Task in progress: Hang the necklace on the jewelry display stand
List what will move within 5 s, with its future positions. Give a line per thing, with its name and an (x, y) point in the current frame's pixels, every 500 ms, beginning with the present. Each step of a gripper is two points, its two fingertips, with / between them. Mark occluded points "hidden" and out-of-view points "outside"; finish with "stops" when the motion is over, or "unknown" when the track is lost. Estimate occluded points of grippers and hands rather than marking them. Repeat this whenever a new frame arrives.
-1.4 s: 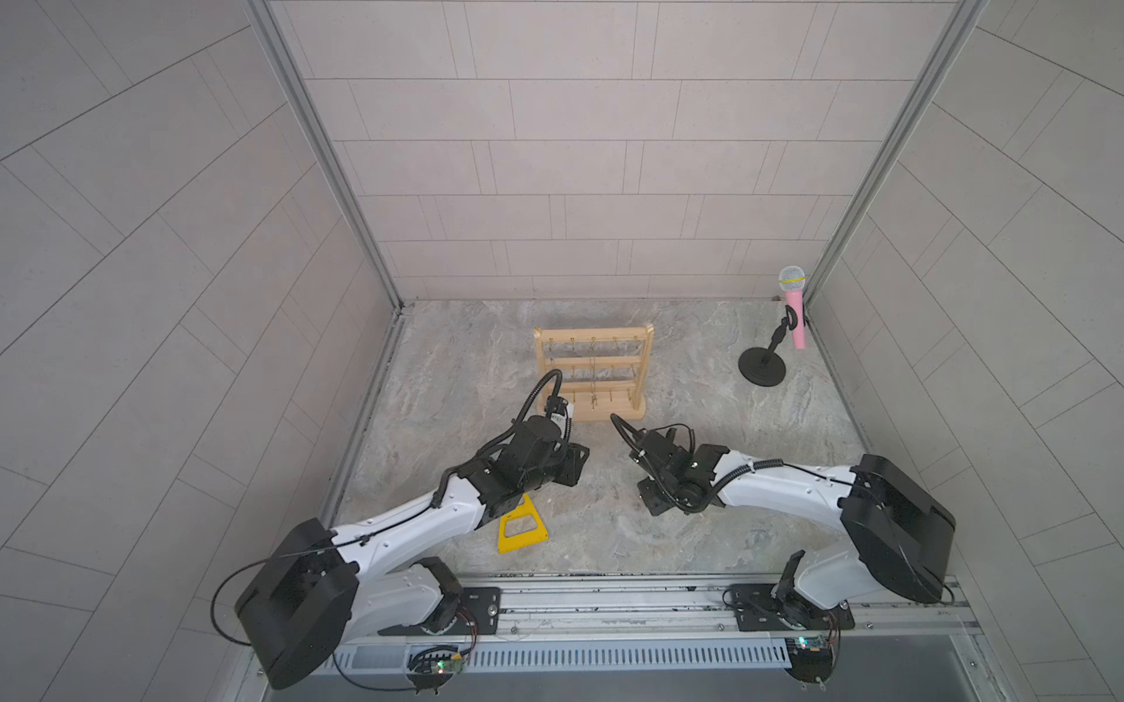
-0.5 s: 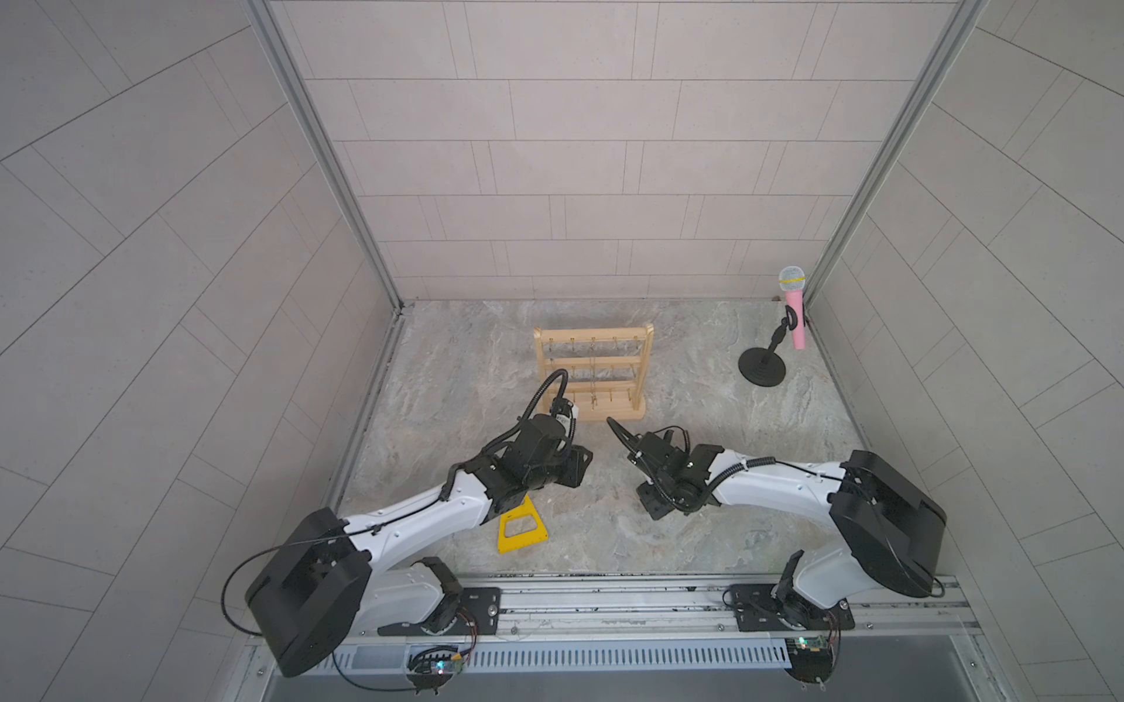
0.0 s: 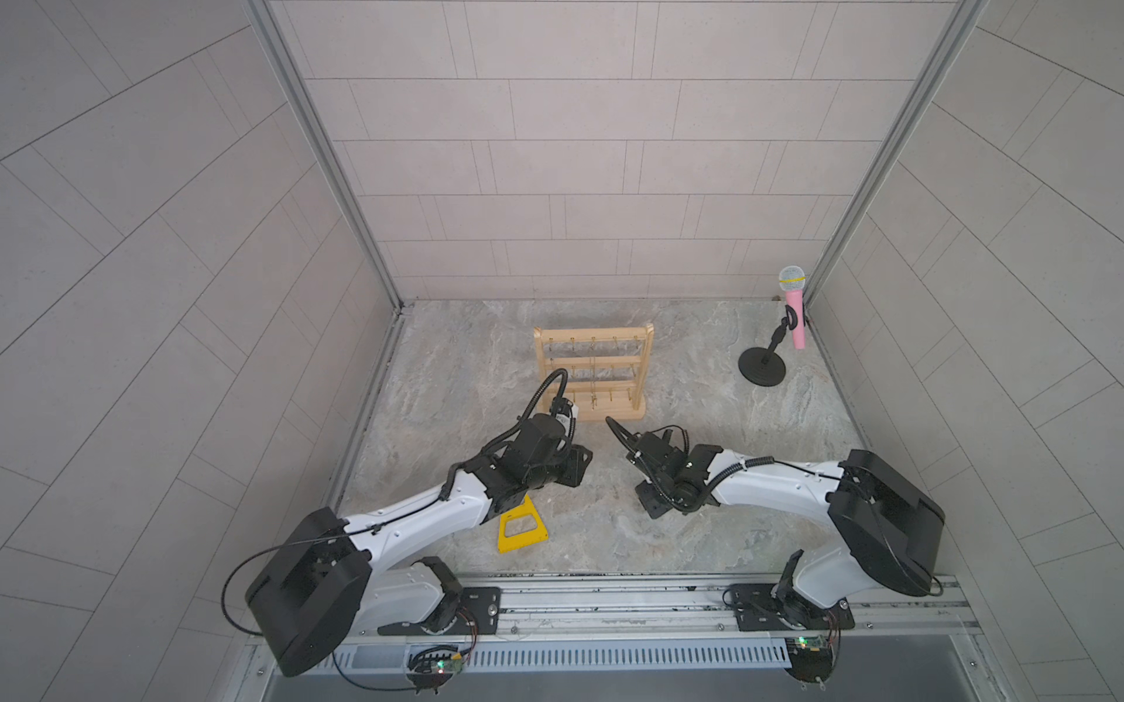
right gripper: (638, 490)/(648, 505) (638, 486)/(648, 502) (638, 482)/(648, 499) (638, 477)/(648, 494) (638, 472)/(648, 490) (641, 472)/(650, 490) (634, 479)/(644, 497) (627, 482)/(635, 496) (624, 478)/(629, 485) (630, 469)/(633, 475) (641, 455)/(644, 460)

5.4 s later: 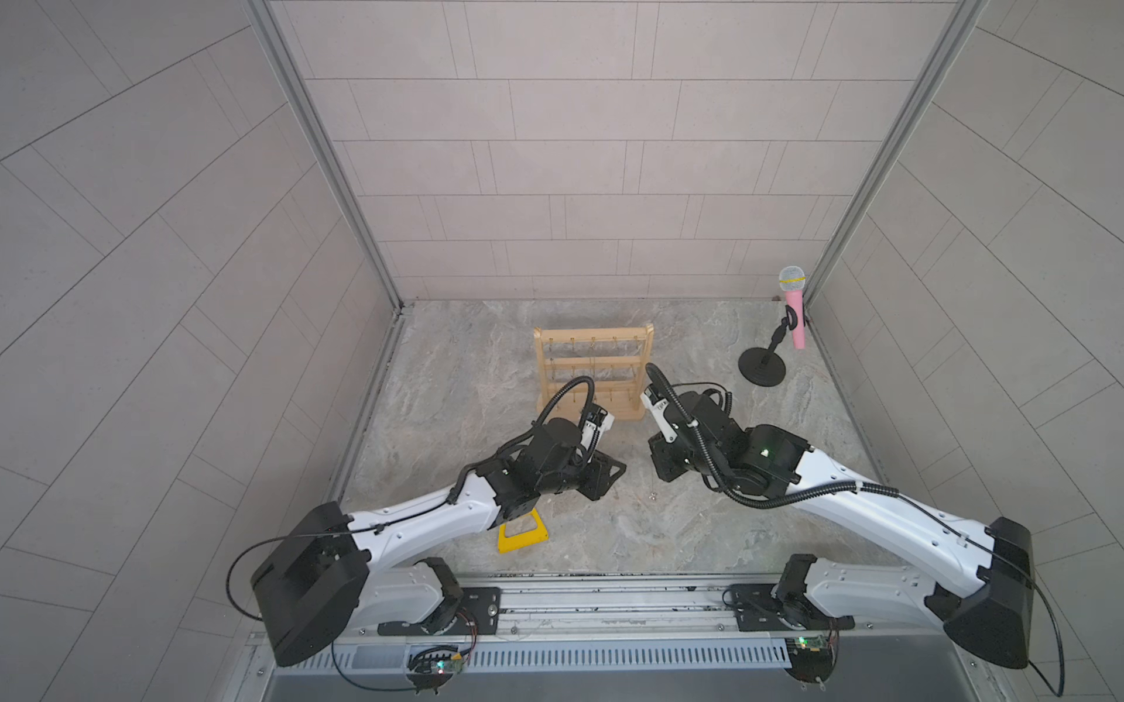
thin chain necklace: (648, 472) (648, 468) (648, 463) (648, 462) (648, 458) (646, 455) (646, 455) (643, 455) (642, 454) (644, 445) (642, 436)
left gripper: (625, 463)/(618, 477) (634, 455)/(636, 470) (643, 446)/(653, 463) (650, 448)/(664, 467) (657, 449)/(666, 467) (660, 451)/(666, 467) (662, 457)/(663, 466) (659, 457)/(659, 462) (652, 445)/(652, 450) (647, 428)/(647, 433) (645, 417)/(645, 421)

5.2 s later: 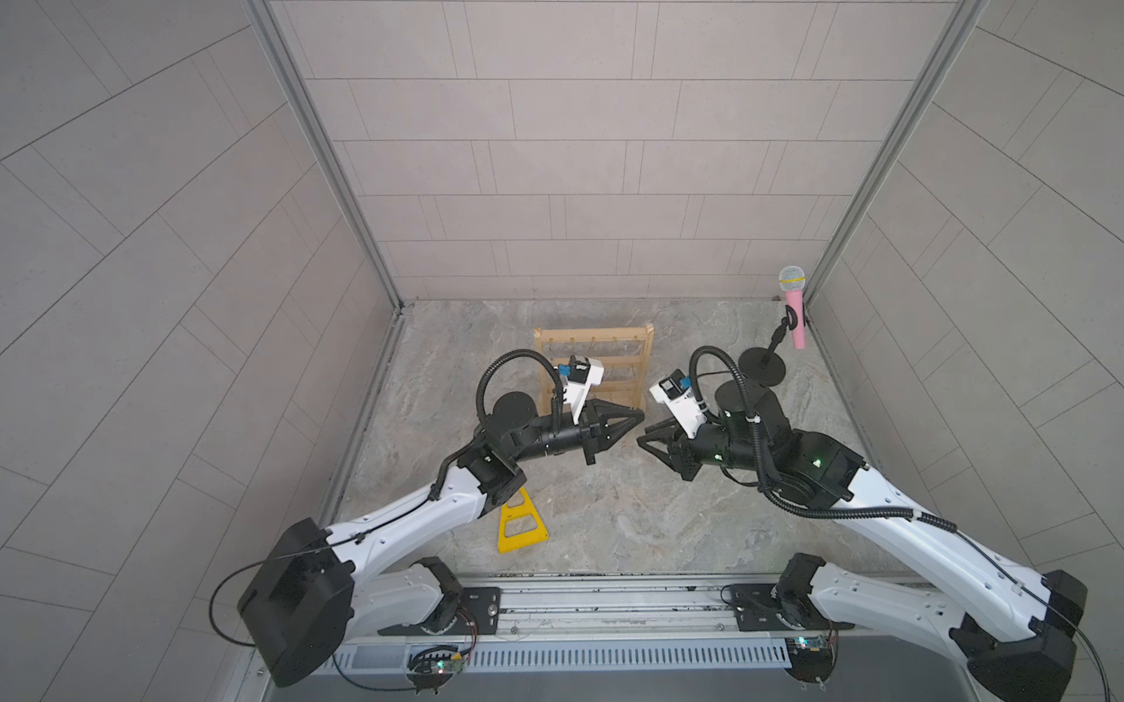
thin chain necklace: (641, 433) (641, 432) (640, 432) (638, 430) (637, 427) (636, 425) (634, 413) (633, 401) (635, 390) (636, 376) (632, 363)
left gripper: (645, 414)/(645, 418) (644, 414)/(644, 418) (643, 414)/(643, 418) (641, 412)/(641, 416) (638, 408)/(638, 412) (636, 404)/(636, 409) (635, 403)/(635, 408) (634, 401)/(634, 406) (631, 398)/(631, 402) (630, 386)/(630, 391) (629, 381)/(629, 386)
right gripper: (645, 428)/(638, 442) (636, 427)/(634, 437) (636, 428)/(635, 434) (636, 424)/(636, 429) (637, 417)/(637, 423) (638, 411)/(638, 416) (635, 395)/(635, 400) (634, 379)/(634, 385) (641, 363)/(641, 368) (641, 344)/(641, 349) (638, 328)/(638, 333)

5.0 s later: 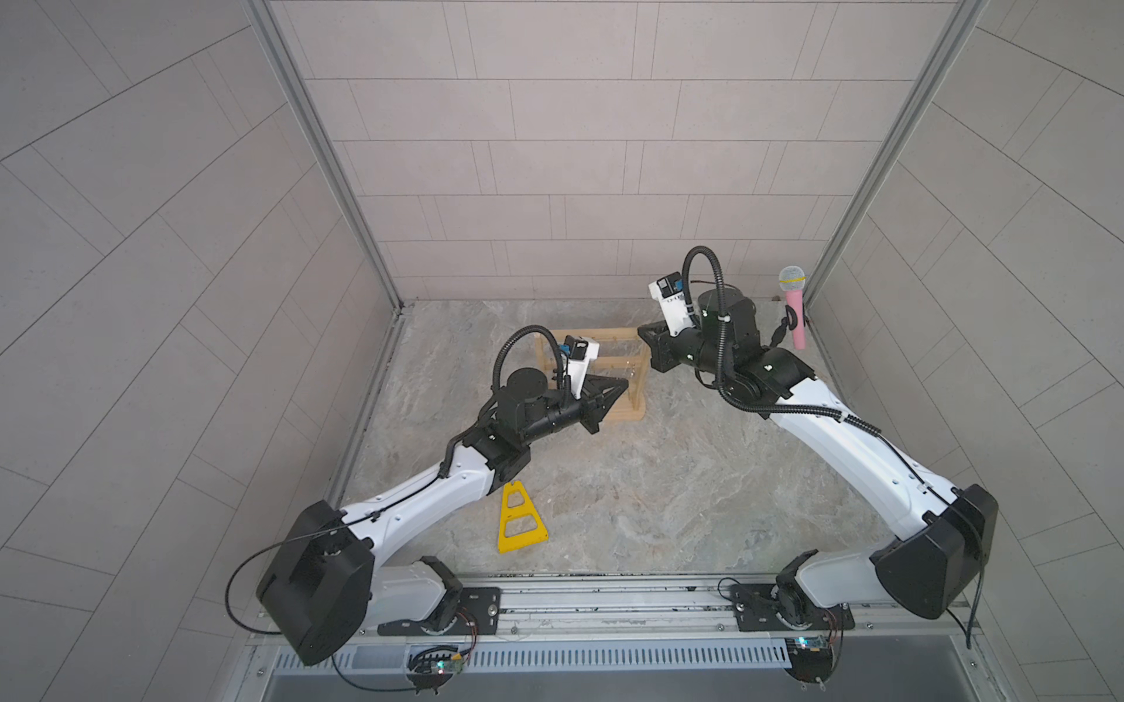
right gripper: (638, 328)/(638, 333) (641, 325)/(641, 330) (637, 327)/(637, 333) (640, 330)/(640, 335) (643, 332)/(643, 337) (643, 329)/(643, 335) (643, 328)/(643, 333) (641, 326)/(641, 331) (640, 320)/(640, 326) (645, 322)/(645, 330) (654, 340)/(654, 351)

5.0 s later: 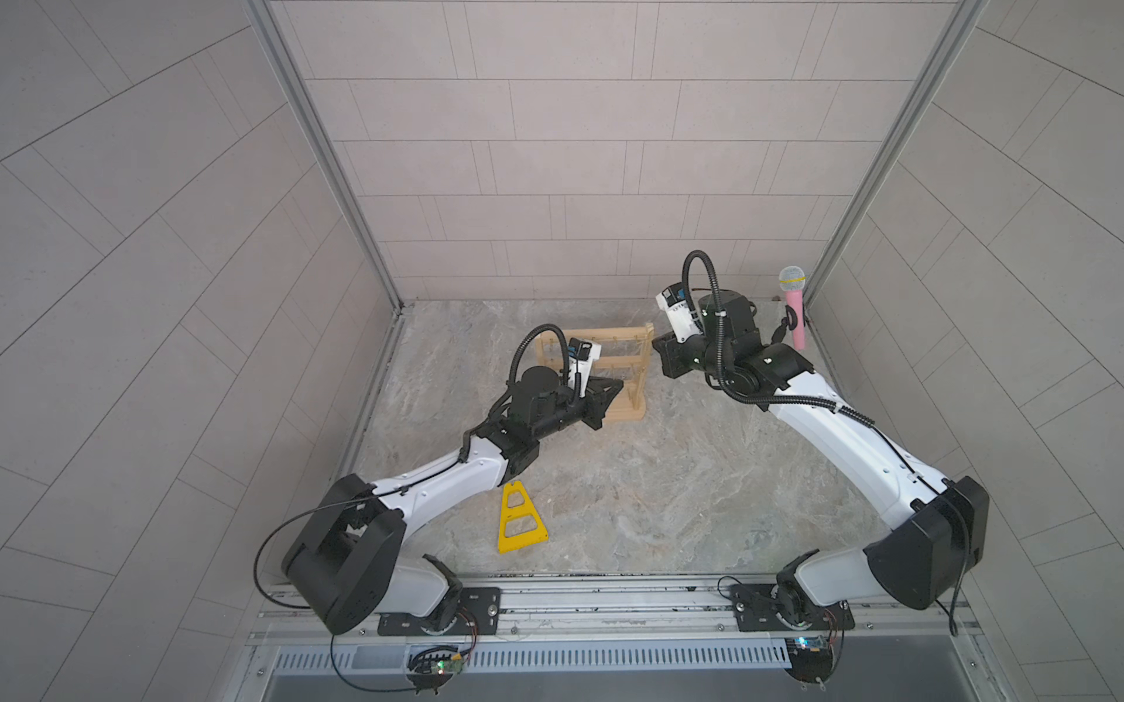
left gripper: (623, 381)/(623, 386) (629, 376)/(629, 381) (632, 374)/(632, 379) (642, 362)/(642, 366) (649, 358)/(649, 363) (642, 363)/(642, 368) (633, 369)/(633, 374) (628, 371)/(628, 376) stops
right gripper: (653, 339)/(653, 349) (660, 360)/(662, 370) (661, 363)/(664, 373) (667, 357)/(669, 367) (671, 353)/(672, 364) (668, 357)/(670, 368) (665, 362)/(668, 373) (660, 367)/(664, 377) (656, 373)/(659, 382) (650, 377)/(654, 386) (647, 379)/(650, 388)

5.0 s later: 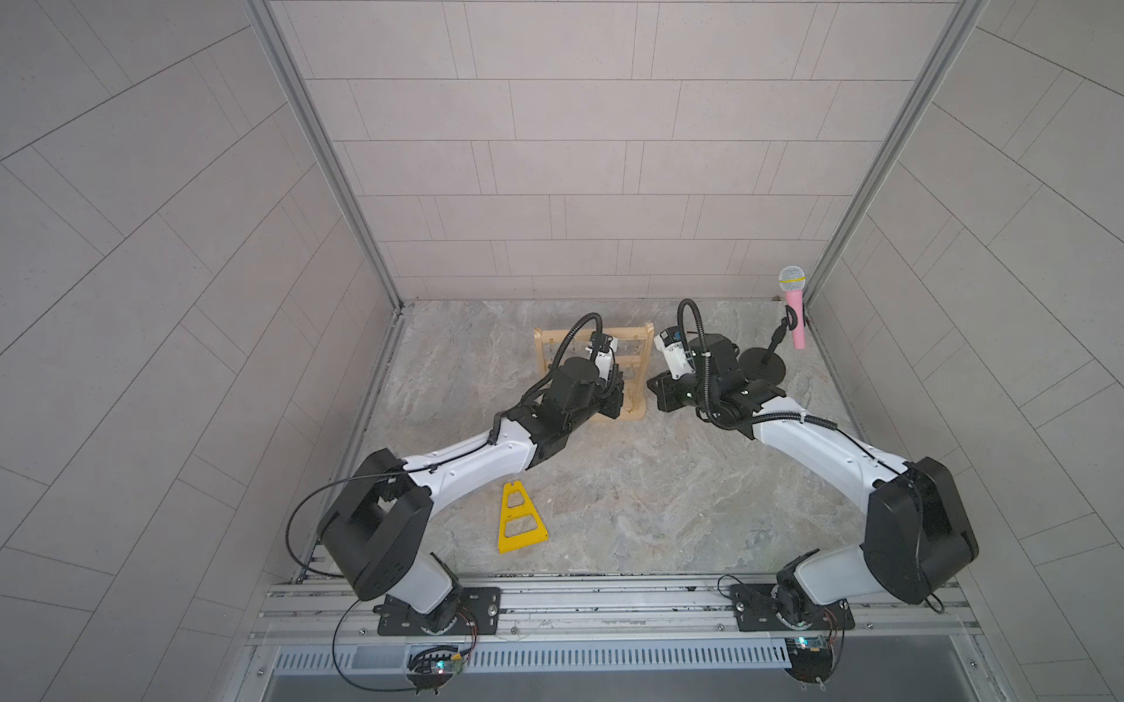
left gripper: (622, 370)/(623, 376) (622, 369)/(623, 374) (623, 367)/(625, 372) (625, 370)/(627, 375) (614, 383)/(619, 389) (599, 398)/(608, 405) (548, 389)/(560, 403) (498, 379)/(512, 401) (466, 391)/(483, 411) (455, 402)/(478, 405) (464, 395)/(488, 397)
right gripper: (646, 379)/(650, 388) (643, 381)/(646, 388) (643, 381)/(646, 388) (644, 384)/(648, 392) (649, 390)/(654, 401) (655, 397)/(662, 411) (679, 392)/(682, 411) (702, 388)/(702, 412) (726, 392)/(723, 418) stops

